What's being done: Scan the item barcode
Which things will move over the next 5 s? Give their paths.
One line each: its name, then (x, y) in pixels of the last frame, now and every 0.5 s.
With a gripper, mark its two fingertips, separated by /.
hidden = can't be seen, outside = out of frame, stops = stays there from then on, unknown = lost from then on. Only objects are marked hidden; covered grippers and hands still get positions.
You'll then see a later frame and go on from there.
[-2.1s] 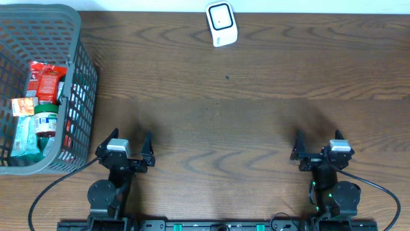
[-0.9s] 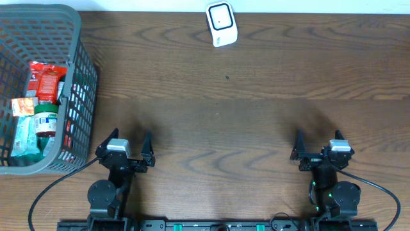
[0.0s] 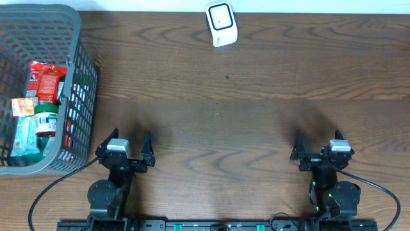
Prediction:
robot's left gripper: (119, 130)/(149, 133) (119, 130)/(149, 133) (127, 130)/(156, 136) (125, 133)/(156, 141) (97, 108)/(141, 112) (72, 58)/(117, 65) outside/(29, 53) outside/(30, 75) (5, 96)/(40, 80) (26, 116)/(56, 101) (33, 122)/(62, 108)
robot's right gripper: (299, 131)/(334, 132) (299, 131)/(334, 132) (298, 131)/(333, 132) (301, 128)/(338, 126) (314, 95)/(356, 93) (298, 85)/(334, 86) (296, 86)/(331, 87) stops

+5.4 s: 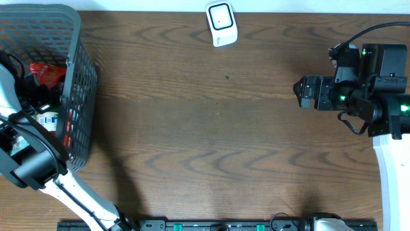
green-lidded jar: (47, 119) (48, 119) (49, 119) (48, 119) (47, 119) (47, 119) (47, 119) (42, 113) hidden (102, 77) (197, 102)
robot's left gripper: (38, 125)/(66, 109) (39, 123)/(67, 108) (43, 128)/(67, 115) (45, 128)/(65, 117) (41, 125)/(61, 113) (41, 130)/(66, 113) (45, 129)/(64, 116) (16, 106)/(36, 91) outside/(17, 63) (109, 82)/(137, 76) (196, 99)/(219, 102)

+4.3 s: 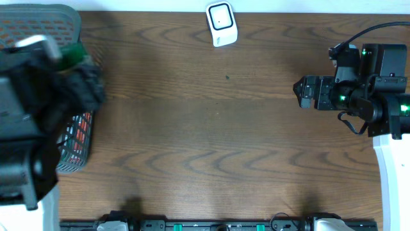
green-lidded jar: (70, 69) (165, 94) (224, 112) (227, 116) (229, 118) stops
robot's left gripper: (71, 80)/(100, 70) (174, 91)/(198, 91) (219, 115)/(239, 118) (218, 118)/(238, 121) (218, 119)/(241, 123) (217, 119)/(243, 124) (213, 103)/(242, 108) (74, 49)/(110, 32) outside/(15, 67) (22, 123)/(46, 99) (31, 116)/(54, 94)

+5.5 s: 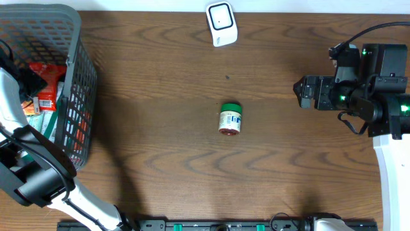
small orange tissue pack: (25, 107) (26, 107) (27, 107) (29, 108) hidden hidden hidden (195, 114) (194, 117) stops
robot's left gripper: (16, 107)/(36, 89) (19, 107)/(35, 89) (26, 108)/(39, 94) (31, 109)/(39, 99) (18, 93)/(20, 91) (36, 75)/(39, 73) (161, 96)/(164, 96) (201, 114)/(204, 114) (189, 119)/(208, 124) (158, 86)/(184, 85) (101, 76)/(135, 63)

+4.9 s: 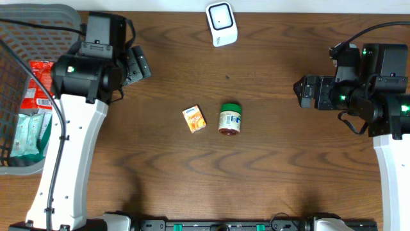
robot's right gripper: (296, 86)/(331, 87) (296, 86)/(331, 87) (297, 85)/(332, 87) (294, 79)/(313, 79) (209, 102)/(224, 95) (178, 119)/(189, 110) (182, 122)/(189, 117) (185, 122)/(193, 117) (185, 122)/(192, 118) (188, 122)/(192, 120) (189, 119)/(189, 119)

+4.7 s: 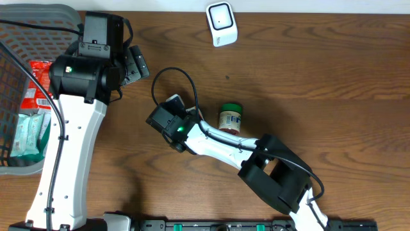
small orange tissue pack: (195, 120) hidden (257, 81) (258, 100) (257, 116) (254, 118) (252, 118) (249, 119) stops
robot's right gripper: (190, 121)/(190, 121) (189, 105)/(189, 105) (261, 78)/(261, 78) (275, 95)/(275, 95) (261, 114)/(261, 114) (258, 116)/(258, 116) (257, 116)/(257, 116) (253, 117)/(253, 117) (253, 117)/(253, 117) (249, 118)/(249, 118) (248, 117)/(251, 119)

